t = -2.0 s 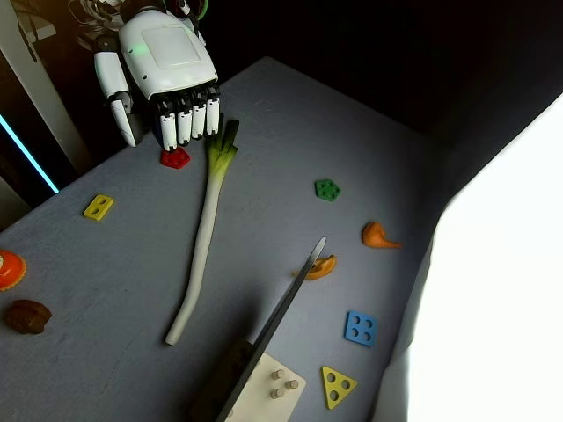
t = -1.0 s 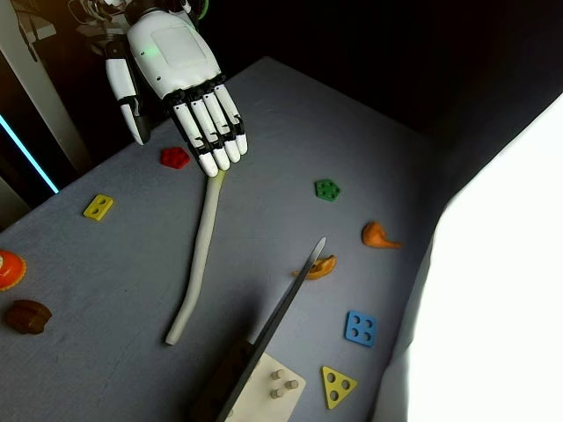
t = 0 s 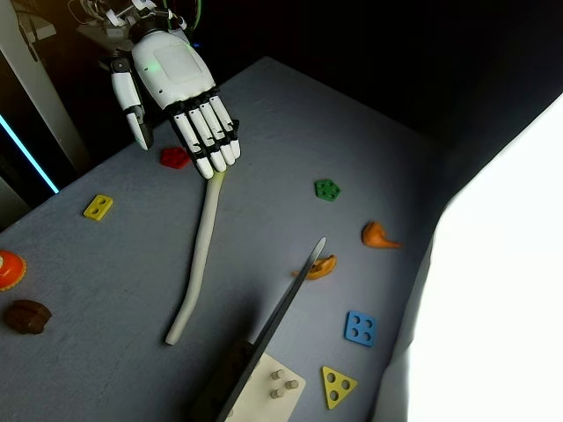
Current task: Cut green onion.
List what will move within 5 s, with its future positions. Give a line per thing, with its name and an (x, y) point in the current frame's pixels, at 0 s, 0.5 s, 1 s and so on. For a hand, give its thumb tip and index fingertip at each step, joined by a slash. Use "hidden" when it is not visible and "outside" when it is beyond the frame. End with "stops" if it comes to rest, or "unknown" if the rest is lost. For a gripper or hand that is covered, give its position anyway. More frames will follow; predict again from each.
kitchen knife with orange handle: (260, 347) (260, 347) (260, 347) (260, 347) (255, 347) (260, 349) (257, 343) (232, 323) (179, 262) (167, 232) (176, 274)
left robot hand: outside outside outside outside outside outside outside outside (140, 366)/(200, 358) (139, 302)/(186, 300) (145, 333)/(193, 336)
right robot hand: (147, 149)/(209, 178) (149, 147)/(209, 177) (153, 147)/(209, 177) (151, 149)/(204, 179) (144, 154)/(195, 185) (149, 161)/(199, 189) (154, 165)/(205, 189) (163, 168)/(213, 190) (163, 170)/(216, 191) (155, 172)/(213, 191) (151, 174)/(209, 193)

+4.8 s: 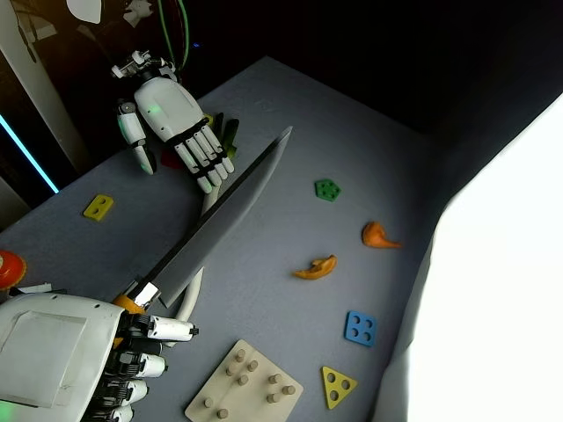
kitchen knife with orange handle: (179, 267) (171, 283) (156, 300) (178, 321) (229, 343) (241, 348) (241, 349) (251, 351) (257, 351) (265, 353) (274, 356)
left robot hand: (150, 330)/(197, 331) (139, 338)/(188, 342) (124, 361)/(171, 363) (132, 402)/(178, 407) outside outside outside outside outside outside outside
right robot hand: (151, 174)/(209, 193) (151, 175)/(209, 193) (150, 175)/(208, 193) (150, 175)/(208, 193) (151, 175)/(208, 194) (151, 175)/(208, 195) (153, 176)/(211, 195) (162, 173)/(221, 193) (150, 171)/(213, 199) (138, 168)/(200, 204) (137, 163)/(199, 202)

